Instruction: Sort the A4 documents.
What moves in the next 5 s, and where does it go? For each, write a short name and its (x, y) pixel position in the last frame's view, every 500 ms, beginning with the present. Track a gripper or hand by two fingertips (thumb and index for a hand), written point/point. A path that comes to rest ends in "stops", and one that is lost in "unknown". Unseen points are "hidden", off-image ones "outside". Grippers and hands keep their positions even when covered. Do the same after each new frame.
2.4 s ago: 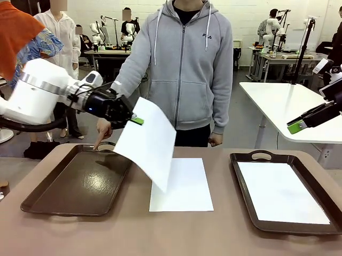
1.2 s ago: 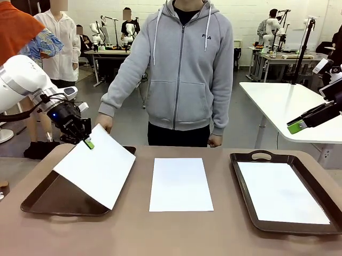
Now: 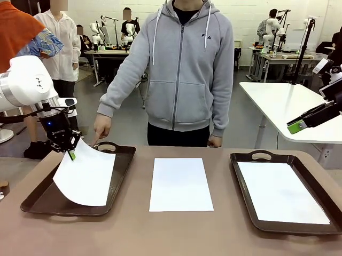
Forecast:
white paper sheet: (85, 177) (85, 179) (88, 174) (91, 173) (96, 175) (96, 174) (95, 175) (90, 175) stops
robot's left gripper: (73, 160)/(73, 160) (75, 162)/(75, 162) (80, 158)/(79, 158) (84, 160)/(83, 160) (90, 163)/(89, 163) (91, 162)/(90, 162) (89, 164)/(89, 164) (82, 164)/(81, 164) (84, 163)/(78, 165) (87, 160)/(71, 163) (85, 158)/(66, 162)

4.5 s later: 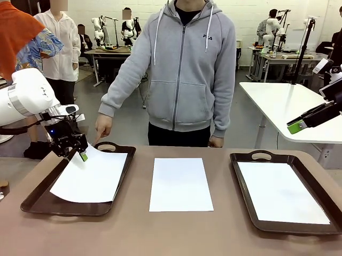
hand on the left: (105, 135)/(93, 146) (105, 135)/(92, 146) (106, 133)/(94, 144) (123, 133)/(115, 141) (146, 140)/(142, 143) (147, 142)/(141, 145) stops
robot's left gripper: (87, 160)/(71, 163) (85, 158)/(66, 162) (84, 157)/(64, 160) (85, 157)/(65, 161) (85, 157)/(65, 161) (85, 157)/(65, 161) (85, 157)/(65, 161) (85, 151)/(65, 152) (84, 143)/(66, 141) (87, 129)/(74, 126) (78, 133)/(63, 130)

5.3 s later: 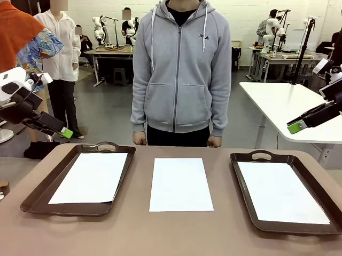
white paper sheet: (180, 184) (180, 184) (180, 184) (180, 184) (180, 184) (180, 184) (180, 183) (178, 172) (181, 138) (187, 131) (191, 123)
hand on the left: (144, 142)/(139, 145) (145, 142)/(139, 145) (145, 142)/(139, 145) (145, 143)/(139, 147) (149, 151)/(141, 159) (156, 162)/(147, 173) (158, 164)/(150, 173) (161, 160)/(153, 161) (160, 131)/(152, 133) (164, 126)/(157, 128) (167, 119)/(160, 122)
hand on the right: (208, 143)/(212, 147) (208, 143)/(212, 147) (208, 143)/(212, 147) (208, 145)/(211, 150) (209, 152)/(214, 162) (206, 160)/(211, 175) (206, 162)/(209, 174) (204, 158)/(206, 167) (209, 138)/(209, 148) (209, 132)/(213, 138) (210, 126)/(218, 129)
robot's left gripper: (71, 136)/(55, 134) (77, 129)/(64, 124) (86, 121)/(75, 119) stops

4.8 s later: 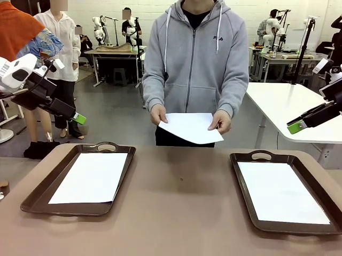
white paper sheet: (190, 126) (192, 119) (194, 117) (194, 119) (194, 119) (192, 119) (189, 118) (188, 116) (186, 115) (184, 114) (182, 114)
hand on the left: (167, 122)/(159, 125) (150, 96)/(143, 97) (118, 92)/(108, 95) (112, 133)/(95, 144) (115, 133)/(99, 144) (113, 135)/(98, 146) (110, 136)/(95, 148) (109, 136)/(93, 148) (107, 137)/(93, 149) stops
hand on the right: (209, 129)/(216, 133) (213, 122)/(219, 126) (217, 121)/(221, 126) (218, 123)/(222, 128) (217, 123)/(223, 128) (215, 122)/(221, 126) (212, 121)/(219, 124) (211, 119)/(218, 123) (210, 117)/(217, 121) (208, 117)/(216, 120) (206, 116)/(215, 120)
robot's left gripper: (85, 122)/(73, 119) (85, 122)/(73, 119) (85, 122)/(73, 119) (85, 122)/(73, 119) (85, 122)/(73, 119) (85, 122)/(73, 119) (85, 122)/(73, 119) (85, 122)/(74, 119) (104, 97)/(97, 103) (131, 98)/(127, 110) (139, 99)/(136, 115)

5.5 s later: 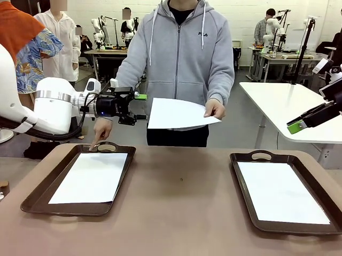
white paper sheet: (180, 114) (180, 114) (181, 114) (181, 115) (181, 115) (181, 114) (178, 117) (176, 120) (172, 122) (168, 123) (156, 124)
hand on the right: (205, 116)/(213, 119) (205, 116)/(214, 120) (205, 117)/(214, 120) (206, 117)/(214, 120) (206, 117)/(215, 120) (206, 116)/(215, 120) (206, 120)/(213, 123) (206, 123)/(211, 126) (208, 129)/(211, 132) (209, 135)/(212, 139) (210, 139)/(212, 143)
robot's left gripper: (148, 100)/(148, 119) (155, 101)/(156, 121) (161, 101)/(163, 121) (162, 100)/(164, 121) (166, 106)/(167, 117) (167, 112)/(167, 112) (167, 112)/(167, 112) (167, 112)/(167, 112) (167, 112)/(167, 112) (167, 112)/(167, 112) (156, 112)/(156, 112)

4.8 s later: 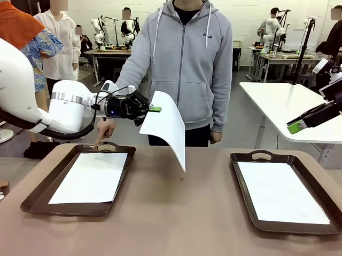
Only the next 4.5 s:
white paper sheet: (166, 123) (142, 130) (122, 144) (109, 156) (103, 162) (100, 167) (91, 172) (86, 172) stops
robot's left gripper: (163, 113)/(163, 114) (138, 110)/(138, 110) (119, 127)/(119, 127) (107, 140)/(107, 141) (98, 149)/(98, 149) (93, 155)/(93, 155) (82, 160)/(81, 160) (79, 161)/(78, 161) (78, 164)/(78, 164) (77, 167)/(77, 167)

